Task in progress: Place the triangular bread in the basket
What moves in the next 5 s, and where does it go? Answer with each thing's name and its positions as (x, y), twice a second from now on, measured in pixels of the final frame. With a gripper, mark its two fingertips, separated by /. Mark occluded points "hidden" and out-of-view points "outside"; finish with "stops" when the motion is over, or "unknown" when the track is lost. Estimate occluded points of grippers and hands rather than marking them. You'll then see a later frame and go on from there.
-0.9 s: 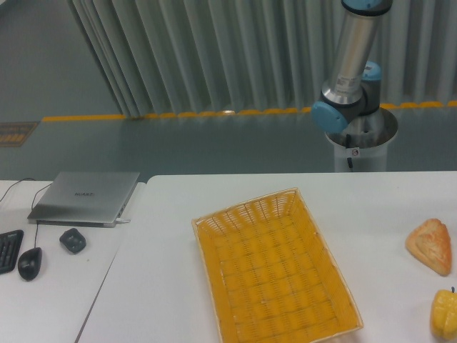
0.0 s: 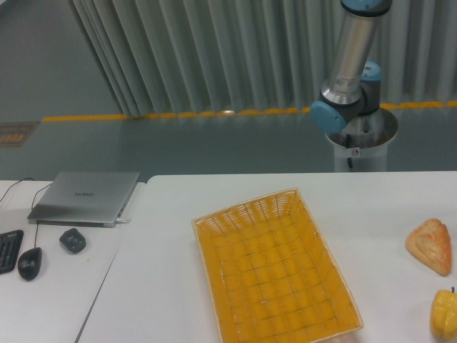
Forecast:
triangular bread: (431, 246) (431, 246) (431, 246) (431, 246) (431, 246) (431, 246) (431, 246) (431, 248) (435, 247) (433, 235) (397, 230)
gripper: outside outside outside outside outside/(451, 211) outside/(424, 216) outside/(426, 233) outside/(424, 234) (453, 253)/(444, 247) (447, 232)/(447, 232) (411, 220)/(411, 220)

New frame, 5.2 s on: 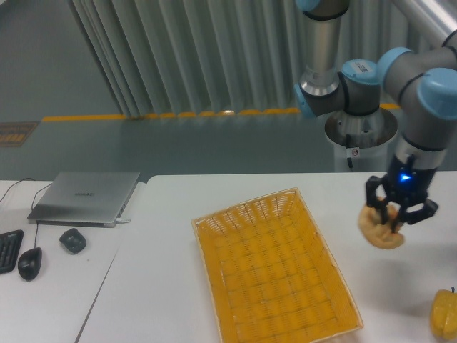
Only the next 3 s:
triangular bread: (381, 227) (324, 241) (293, 247) (283, 273) (276, 299) stops
gripper: (386, 227)/(386, 226) (330, 239)/(329, 239) (320, 251)/(291, 239) (325, 251)/(288, 236) (345, 249)/(308, 236) (383, 240)/(346, 225) (432, 237)/(397, 216)

